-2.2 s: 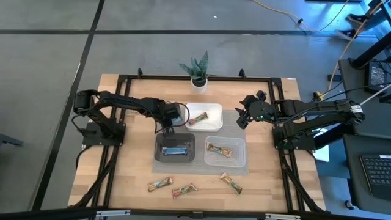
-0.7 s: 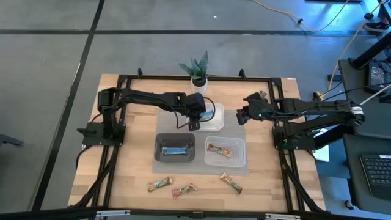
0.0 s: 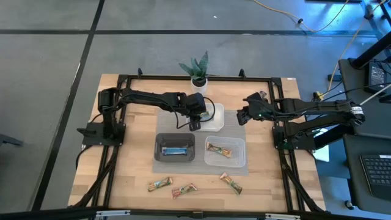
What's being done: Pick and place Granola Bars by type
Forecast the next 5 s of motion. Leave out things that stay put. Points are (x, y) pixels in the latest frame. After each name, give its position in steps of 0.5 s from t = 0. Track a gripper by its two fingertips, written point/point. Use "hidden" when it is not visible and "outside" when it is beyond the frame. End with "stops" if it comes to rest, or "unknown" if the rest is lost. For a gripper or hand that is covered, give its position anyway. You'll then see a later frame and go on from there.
robot's left gripper: (201, 114)/(202, 118) (199, 104)/(200, 113) (183, 119)/(184, 128) (178, 131)/(180, 141) (172, 142)/(171, 152) (168, 150)/(165, 160) stops
robot's right gripper: (238, 111)/(243, 108) (238, 111)/(243, 108) (238, 111)/(243, 106) (227, 122)/(228, 113) (217, 155)/(219, 146) (231, 189)/(235, 182) (232, 187)/(236, 180) (233, 189)/(236, 182) (231, 189)/(235, 183) (230, 190)/(233, 183) (229, 190)/(232, 186)

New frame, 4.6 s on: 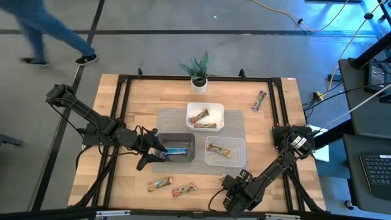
green and gold granola bar: (230, 184) (227, 188) (223, 191) (217, 169) hidden hidden hidden (228, 160) stops
robot's left gripper: (168, 152)/(165, 161) (168, 152)/(165, 161) (168, 152)/(165, 161) (168, 153)/(165, 161) (168, 153)/(165, 161) (168, 153)/(165, 161) (168, 153)/(166, 161) (171, 152)/(168, 161) (185, 162)/(184, 173) (190, 182)/(189, 192) (184, 184)/(186, 192)
robot's right gripper: (229, 190)/(233, 183) (230, 190)/(232, 186) (226, 194)/(227, 191) (224, 166)/(226, 163) (229, 154)/(230, 151) (230, 158)/(231, 154) (229, 161)/(231, 155) (219, 164)/(221, 156) (230, 158)/(231, 150) (237, 153)/(238, 145) (239, 152)/(240, 144)

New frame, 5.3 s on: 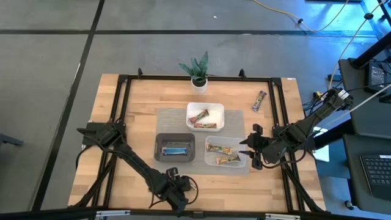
red granola bar with blue back: hidden hidden hidden (200, 174) (219, 151) (227, 146) (227, 144) (227, 142) (224, 135) (217, 117) (205, 119)
robot's left gripper: (182, 185)/(183, 194) (180, 186)/(181, 192) (180, 188)/(181, 192) (202, 168)/(203, 173) (221, 146)/(221, 151) (228, 143)/(227, 148) (228, 143)/(227, 148) (224, 139)/(224, 145) (213, 136)/(213, 143) (195, 127)/(195, 134) (191, 128)/(192, 134)
robot's right gripper: (239, 152)/(240, 144) (239, 151)/(240, 143) (239, 152)/(239, 144) (232, 157)/(231, 148) (226, 154)/(224, 136) (225, 151)/(224, 135) (224, 148)/(224, 140) (224, 147)/(224, 141) (224, 142)/(224, 136) (213, 116)/(215, 112) (206, 116)/(207, 112)

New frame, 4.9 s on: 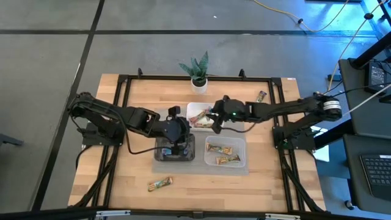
robot's left gripper: (191, 128)/(192, 134) (190, 128)/(191, 134) (190, 128)/(191, 134) (188, 128)/(189, 134) (192, 127)/(192, 133) (194, 121)/(194, 127) (194, 113)/(195, 118) (195, 114)/(195, 120) (195, 114)/(195, 120) (195, 114)/(195, 120) (190, 115)/(190, 121)
robot's right gripper: (206, 115)/(208, 111) (208, 119)/(210, 116) (207, 121)/(210, 116) (225, 107)/(232, 104) (251, 96)/(259, 96) (252, 98)/(264, 99) (252, 99)/(264, 103) (253, 99)/(263, 104) (256, 102)/(262, 105) (255, 103)/(260, 105) (255, 104)/(259, 105)

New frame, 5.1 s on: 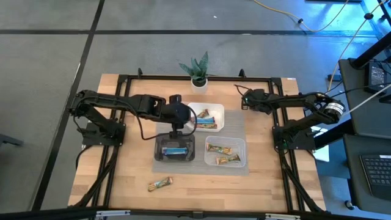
purple granola bar with blue back: hidden (243, 81) (220, 93) (221, 112) (227, 132) (232, 149) (229, 149) (228, 150) (221, 149) (221, 148) (209, 147)
robot's left gripper: (187, 116)/(188, 121) (180, 115)/(181, 121) (187, 124)/(187, 130) (204, 133)/(203, 144) (221, 139)/(221, 153) (225, 139)/(226, 154) (226, 139)/(226, 154) (226, 143)/(225, 158) (226, 143)/(225, 158) (225, 147)/(225, 155) (225, 148)/(225, 154)
robot's right gripper: (254, 104)/(257, 105) (243, 92)/(247, 91) (220, 96)/(222, 93) (219, 123)/(219, 118) (227, 146)/(226, 139) (234, 154)/(233, 147) (228, 157)/(227, 150) (227, 156)/(226, 149) (221, 155)/(221, 149) stops

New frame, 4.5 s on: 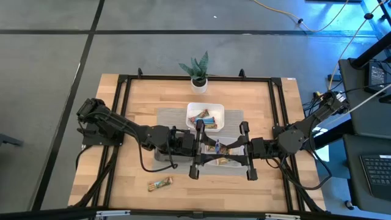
purple granola bar with blue back: (221, 148) (209, 147) (198, 145) (186, 143) hidden hidden hidden hidden (178, 150) stops
robot's left gripper: (225, 147)/(225, 155) (225, 148)/(225, 154) (208, 145)/(208, 150) (184, 145)/(186, 149) (178, 148)/(179, 152) (178, 147)/(179, 151) (176, 145)/(179, 153) (167, 166)/(170, 174) (160, 175)/(164, 183) (155, 177)/(162, 186) (158, 177)/(164, 187)
robot's right gripper: (221, 156)/(220, 149) (222, 157)/(221, 147) (227, 162)/(226, 148) (226, 158)/(226, 144) stops

